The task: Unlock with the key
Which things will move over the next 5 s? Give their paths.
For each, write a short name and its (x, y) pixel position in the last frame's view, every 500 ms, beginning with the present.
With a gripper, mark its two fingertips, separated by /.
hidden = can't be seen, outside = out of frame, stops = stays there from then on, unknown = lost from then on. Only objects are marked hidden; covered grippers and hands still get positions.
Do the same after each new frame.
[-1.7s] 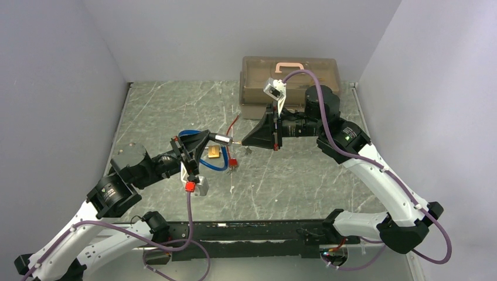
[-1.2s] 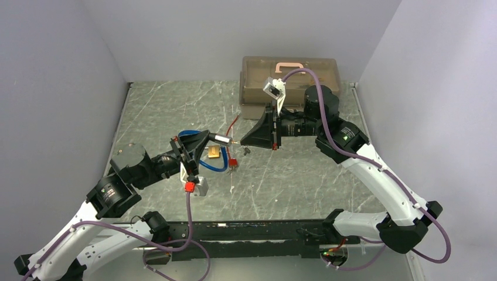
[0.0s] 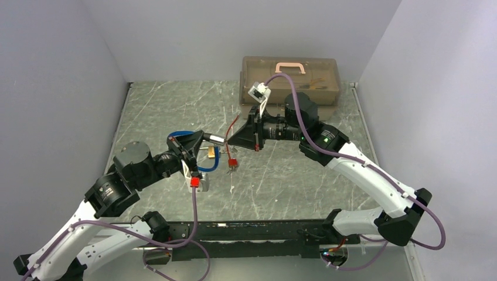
blue cable lock: (196, 151) (199, 152) (202, 153) (205, 156) (207, 165) (209, 175) (210, 172) (207, 169) (202, 169) (200, 164) (201, 163)
small silver keys on a ring: (231, 145) hidden hidden hidden hidden hidden (241, 147) (238, 152) (234, 154) (230, 149) (229, 146)
robot's left gripper: (206, 135)/(206, 135) (213, 139)/(213, 139) (214, 138)/(214, 138) (214, 138)/(214, 139) (223, 127)/(222, 160) (223, 160)/(221, 173) (223, 159)/(223, 164) (217, 154)/(217, 159) (210, 159)/(210, 164) (211, 149)/(211, 153) (209, 148)/(210, 153)
robot's right gripper: (227, 141)/(227, 141) (231, 147)/(238, 128) (217, 154)/(222, 136) (224, 147)/(226, 141) (229, 160)/(230, 154) (226, 167)/(227, 160) (225, 171)/(230, 145) (261, 125)/(263, 122) (248, 124)/(248, 124) (235, 137)/(235, 136) (231, 137)/(231, 136)

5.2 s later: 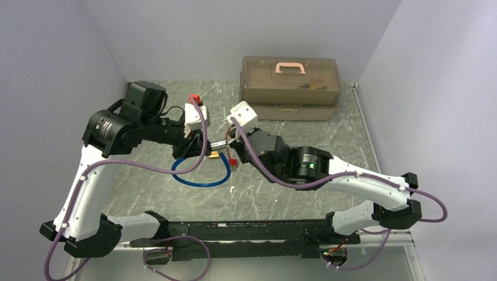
robot's right gripper: (234, 135)/(236, 134) (250, 132)/(266, 114) (229, 147)/(234, 134) (232, 144)/(233, 140) (230, 145)/(230, 144) (234, 139)/(236, 132) (231, 141)/(233, 135) (229, 142)/(229, 142) (229, 141)/(230, 137) stops

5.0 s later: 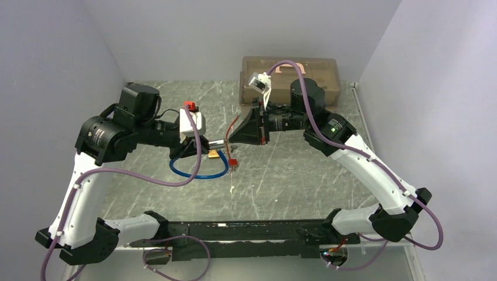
blue cable lock: (199, 159) (197, 161) (192, 153) (219, 139) (206, 127) (213, 135) (215, 151) (218, 160) (224, 162) (229, 164) (230, 165)
small silver keys on a ring: (231, 146) (229, 148) (222, 144) (218, 122) (222, 96) (234, 110) hidden hidden hidden (278, 192) (278, 192)
robot's left gripper: (209, 146)/(209, 151) (208, 148)/(208, 153) (200, 142)/(200, 147) (197, 117)/(198, 122) (203, 99)/(205, 104) (213, 117)/(215, 121) (225, 150)/(225, 154) (236, 175)/(237, 177) (246, 176)/(252, 186) (248, 146)/(252, 159) (160, 103)/(179, 113)
robot's right gripper: (229, 139)/(229, 138) (226, 141)/(226, 141) (218, 138)/(218, 138) (214, 114)/(214, 114) (211, 114)/(219, 113) (241, 109)/(256, 102) (262, 119)/(284, 116) (270, 126)/(292, 126) (274, 134)/(296, 136) (281, 126)/(304, 130) (288, 121)/(310, 125)

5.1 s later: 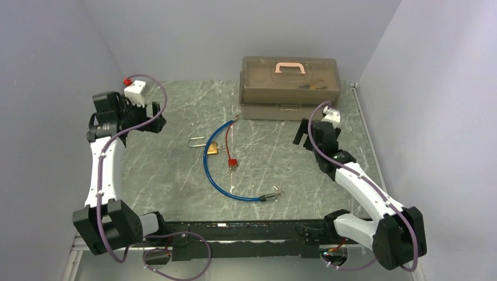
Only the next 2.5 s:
robot's left gripper: (145, 116)/(166, 121) (150, 130)/(169, 130) (158, 130)/(175, 129) (158, 132)/(177, 134) (162, 142)/(182, 148) (161, 136)/(182, 141)
robot's right gripper: (298, 134)/(319, 139) (320, 132)/(341, 141) (326, 135)/(347, 144) (325, 134)/(345, 142) (320, 140)/(341, 145) (320, 137)/(341, 142)

